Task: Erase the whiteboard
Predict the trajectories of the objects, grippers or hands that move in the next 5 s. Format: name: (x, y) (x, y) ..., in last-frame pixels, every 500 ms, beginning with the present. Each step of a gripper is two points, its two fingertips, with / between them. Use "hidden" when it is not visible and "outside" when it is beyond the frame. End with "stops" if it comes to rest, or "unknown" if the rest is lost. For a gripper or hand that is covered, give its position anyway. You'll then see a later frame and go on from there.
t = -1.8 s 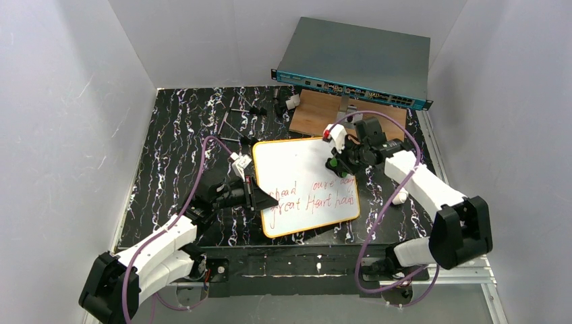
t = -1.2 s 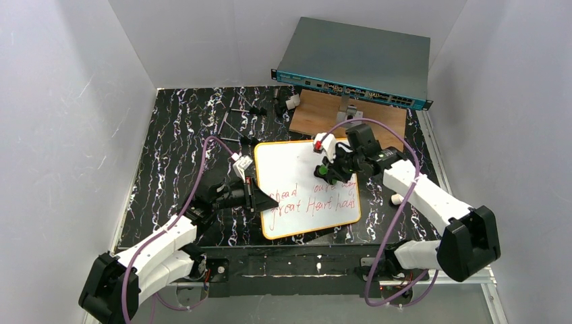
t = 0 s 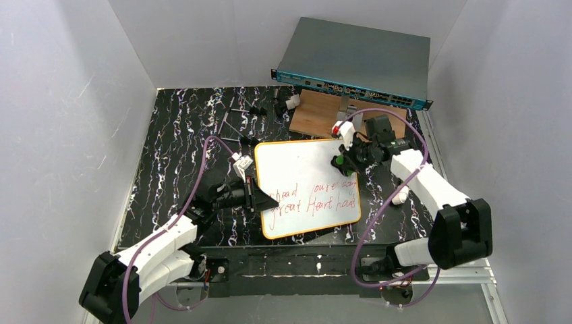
green and black eraser: (343, 166) (339, 170) (342, 159) (342, 178) (336, 167) (349, 166) (351, 167) (350, 163) (352, 170) (339, 167) (338, 164)
robot's right gripper: (344, 166)/(344, 165) (337, 170)/(337, 170) (347, 156)/(347, 156) (344, 179)/(344, 179) (337, 167)/(338, 167) (351, 165)/(351, 165) (346, 178)/(347, 178) (349, 159)/(349, 159) (355, 172)/(355, 172) (337, 166)/(337, 166) (354, 162)/(354, 162)

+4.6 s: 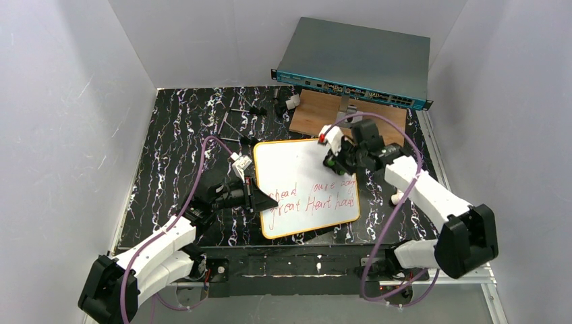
yellow-framed whiteboard: (306, 185) (306, 185) (306, 185) (306, 184) (306, 185) (306, 185) (306, 185) (305, 184) (300, 181) (294, 177) (287, 174)
green and black eraser: (334, 166) (340, 164) (345, 162) (347, 162) (326, 166) (305, 170) (284, 174) (322, 176) (342, 176) stops
robot's left gripper: (277, 203)/(278, 203) (277, 202)/(278, 202) (277, 203)/(278, 204) (277, 202)/(278, 203) (277, 203)/(278, 203) (277, 202)/(278, 202) (277, 203)/(278, 204) (276, 202)/(277, 203) (276, 200)/(277, 201) (275, 200)/(276, 201) (258, 190)/(259, 191)
robot's right gripper: (337, 165)/(337, 165) (354, 163)/(354, 163) (345, 169)/(345, 169) (347, 153)/(347, 152) (299, 174)/(299, 174) (334, 159)/(334, 159) (291, 177)/(291, 177) (346, 178)/(346, 178) (301, 174)/(301, 173) (339, 169)/(339, 169) (346, 180)/(346, 180)

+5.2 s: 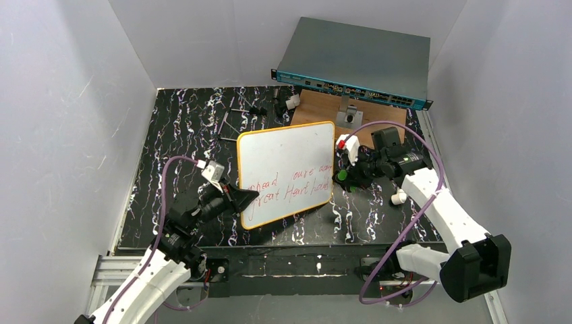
yellow-framed whiteboard: (285, 173) (286, 173) (286, 173) (287, 173) (288, 173) (284, 172) (268, 163) (257, 159) (254, 160) (256, 162) (257, 163)
green and black eraser: (345, 180) (321, 176) (297, 174) (278, 181) (277, 178) (298, 181) (333, 212) (329, 216) (319, 210) (315, 204) (316, 206)
robot's left gripper: (257, 190)/(258, 191) (261, 188)/(262, 188) (261, 189)/(262, 189) (262, 189)/(263, 189) (262, 189)/(263, 189) (262, 189)/(263, 189) (257, 190)/(258, 190) (242, 179)/(243, 179) (236, 181)/(237, 181) (241, 184)/(242, 184) (241, 184)/(242, 184)
robot's right gripper: (346, 181)/(346, 181) (329, 183)/(329, 182) (295, 174)/(295, 174) (277, 178)/(277, 178) (279, 180)/(279, 179) (288, 169)/(288, 168) (308, 181)/(308, 181) (334, 216)/(334, 214) (327, 226)/(329, 209) (313, 213)/(317, 198) (317, 207)/(319, 199)

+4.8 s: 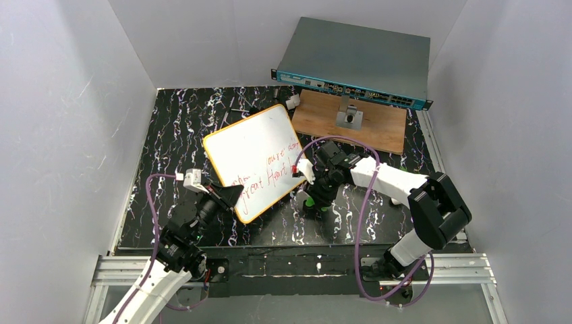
yellow-framed whiteboard: (256, 163) (263, 165) (290, 170) (311, 171) (319, 172) (336, 163) (352, 168) (359, 171) (360, 171) (360, 172) (357, 179)
green and black eraser: (316, 206) (316, 207) (317, 209) (319, 216) (319, 217) (318, 216) (318, 216) (319, 216) (320, 217) (316, 217) (288, 213)
robot's left gripper: (241, 184)/(242, 184) (245, 185)/(246, 185) (264, 185)/(265, 186) (277, 180)/(278, 181) (279, 176)/(280, 178) (260, 152)/(278, 168) (267, 195)/(288, 194) (297, 212)/(322, 208) (309, 213)/(328, 210) (313, 215)/(319, 214) (278, 206)/(283, 206)
robot's right gripper: (317, 206)/(319, 199) (320, 199)/(325, 187) (324, 174)/(321, 148) (330, 148)/(331, 125) (330, 153)/(329, 152) (342, 147)/(342, 147) (350, 153)/(351, 153) (350, 151)/(350, 150) (351, 151)/(351, 151) (350, 152)/(351, 152) (344, 159)/(344, 159)

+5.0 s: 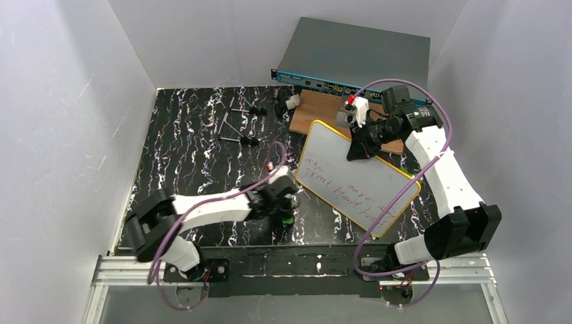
yellow-framed whiteboard: (357, 179) (341, 180) (336, 184) (336, 186) (334, 187) stops
green and black eraser: (288, 215) (286, 188) (283, 165) (283, 183) (283, 171) (279, 176) (277, 184) (280, 172) (277, 189) (282, 196) (286, 200)
robot's left gripper: (286, 211)/(291, 211) (285, 187)/(289, 189) (282, 162)/(287, 164) (281, 189)/(285, 192) (281, 171)/(285, 173) (274, 182)/(278, 185) (277, 176)/(281, 179) (276, 178)/(280, 180) (278, 185)/(281, 187) (286, 178)/(289, 181) (282, 194)/(286, 196)
robot's right gripper: (348, 157)/(348, 156) (334, 157)/(335, 156) (328, 160)/(328, 160) (327, 163)/(328, 162) (326, 164)/(326, 163) stops

